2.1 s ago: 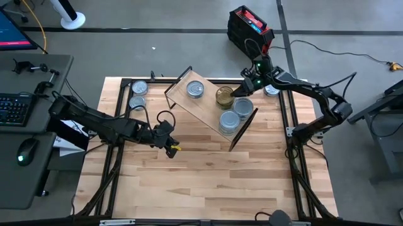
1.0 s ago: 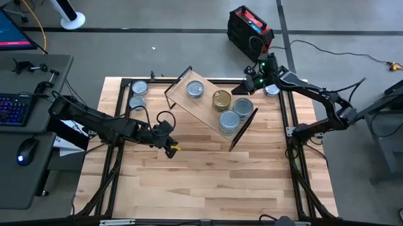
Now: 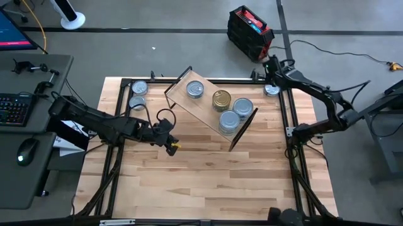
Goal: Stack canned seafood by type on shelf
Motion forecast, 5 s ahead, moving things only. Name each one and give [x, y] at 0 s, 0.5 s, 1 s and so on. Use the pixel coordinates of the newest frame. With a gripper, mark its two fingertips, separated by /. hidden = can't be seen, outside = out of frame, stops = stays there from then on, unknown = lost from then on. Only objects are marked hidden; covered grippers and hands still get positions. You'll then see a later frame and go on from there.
silver can with blue label: [271, 90] [271, 90] hidden hidden [273, 110] [270, 118] [262, 117] [262, 117] [262, 118] [261, 121] [261, 129]
robot's right gripper: [268, 79]/[272, 79] [272, 85]/[272, 85] [271, 92]/[271, 92] [271, 102]/[271, 102] [278, 115]/[278, 115] [278, 122]/[278, 122] [270, 111]/[270, 111] [264, 117]/[264, 117] [265, 116]/[265, 116] [268, 124]/[268, 124] [269, 133]/[269, 133]

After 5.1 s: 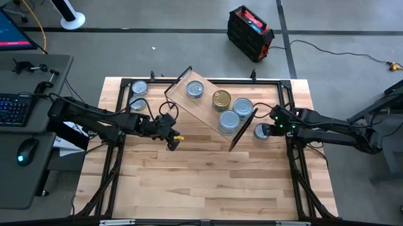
silver can with blue label: [261, 131] [261, 143] [258, 154] [254, 166] [236, 178] [200, 186] [183, 187] [183, 187] [180, 189] stops
robot's left gripper: [180, 134]/[180, 134] [180, 133]/[180, 134] [180, 133]/[180, 134] [180, 133]/[180, 133] [181, 158]/[181, 158] [154, 179]/[154, 179] [167, 187]/[167, 187] [173, 189]/[173, 189] [171, 187]/[171, 187] [170, 186]/[170, 186] [171, 183]/[171, 183]
robot's right gripper: [269, 135]/[269, 135] [270, 145]/[270, 145] [268, 152]/[268, 152] [262, 167]/[262, 167] [249, 178]/[249, 178] [208, 185]/[208, 185] [200, 179]/[200, 179] [197, 199]/[197, 199] [187, 194]/[187, 194] [186, 187]/[186, 187] [192, 187]/[192, 187]

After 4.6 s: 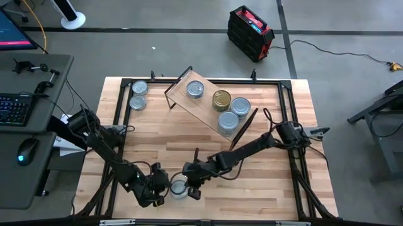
silver can with blue label: [179, 189] [180, 190] [179, 189] [179, 186] [177, 179] [180, 170] [180, 169] [179, 169] [179, 169] [180, 159] [182, 114]
robot's left gripper: [171, 185]/[171, 185] [171, 184]/[171, 184] [172, 189]/[172, 189] [172, 190]/[172, 190] [172, 185]/[172, 185] [169, 188]/[169, 188] [173, 175]/[172, 178] [176, 156]/[173, 169] [177, 160]/[172, 172] [180, 162]/[179, 167] [169, 97]/[172, 103]
robot's right gripper: [185, 186]/[185, 186] [197, 190]/[197, 190] [192, 193]/[192, 193] [185, 186]/[185, 186] [177, 190]/[177, 190] [181, 189]/[181, 189] [203, 181]/[203, 181] [212, 184]/[212, 184] [213, 185]/[213, 185] [213, 185]/[213, 185] [222, 188]/[222, 188]

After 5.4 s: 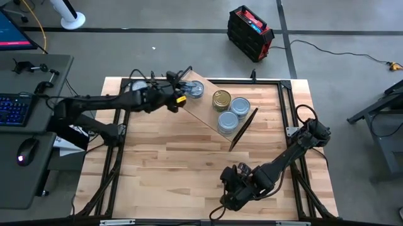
silver can with pale label: hidden hidden hidden hidden hidden hidden hidden hidden [161, 146] [176, 164] [192, 182]
robot's left gripper: [186, 84]/[185, 89] [191, 82]/[191, 90] [193, 87]/[193, 95] [194, 87]/[194, 95] [177, 90]/[181, 97] [146, 95]/[146, 95] [139, 96]/[139, 96] [142, 105]/[142, 105] [151, 128]/[151, 128] [169, 173]/[169, 173] [192, 187]/[192, 187]
robot's right gripper: [225, 186]/[225, 186] [225, 187]/[225, 187] [225, 186]/[225, 186] [226, 186]/[226, 186] [227, 184]/[227, 184] [227, 181]/[227, 181] [226, 180]/[226, 180] [226, 181]/[226, 181] [228, 181]/[228, 181] [233, 193]/[233, 193] [211, 186]/[211, 186]

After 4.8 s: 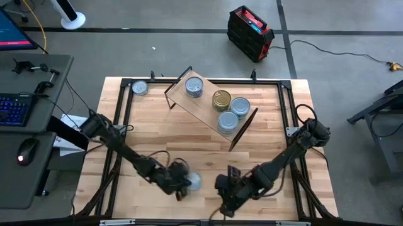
silver can with pale label: [192, 181] [191, 182] [191, 183] [190, 184] [188, 185] [185, 184] [184, 182] [188, 181] [185, 181] [186, 182] [203, 156]
robot's left gripper: [189, 183]/[189, 183] [182, 182]/[182, 182] [185, 181]/[185, 181] [184, 181]/[184, 181] [184, 180]/[184, 180] [183, 179]/[183, 179] [181, 174]/[181, 174] [166, 165]/[166, 165] [160, 181]/[160, 181] [161, 179]/[161, 179] [160, 175]/[160, 175]
robot's right gripper: [219, 195]/[219, 195] [208, 192]/[208, 192] [204, 189]/[204, 189] [198, 189]/[198, 189] [193, 190]/[193, 190] [188, 186]/[188, 186] [187, 182]/[187, 182] [189, 181]/[189, 180] [190, 185]/[187, 172] [189, 186]/[186, 173] [188, 184]/[187, 179]

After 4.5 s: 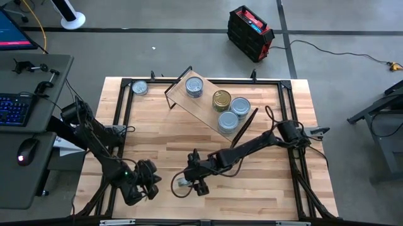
silver can with pale label: [186, 182] [203, 156] [221, 129] [235, 109] [242, 103] stops
robot's left gripper: [161, 179]/[161, 179] [160, 175]/[160, 175] [168, 166]/[168, 167] [171, 166]/[171, 166] [171, 166]/[171, 166] [171, 166]/[171, 166] [173, 168]/[173, 168] [162, 106]/[162, 106] [141, 84]/[141, 84] [143, 91]/[143, 91] [147, 96]/[147, 96]
robot's right gripper: [189, 186]/[186, 173] [188, 184]/[187, 179] [207, 144]/[209, 138] [241, 111]/[243, 106] [242, 106]/[244, 101] [239, 113]/[242, 105] [238, 117]/[241, 108] [241, 135]/[241, 134] [230, 171]/[230, 171] [228, 165]/[228, 165] [229, 167]/[229, 167]

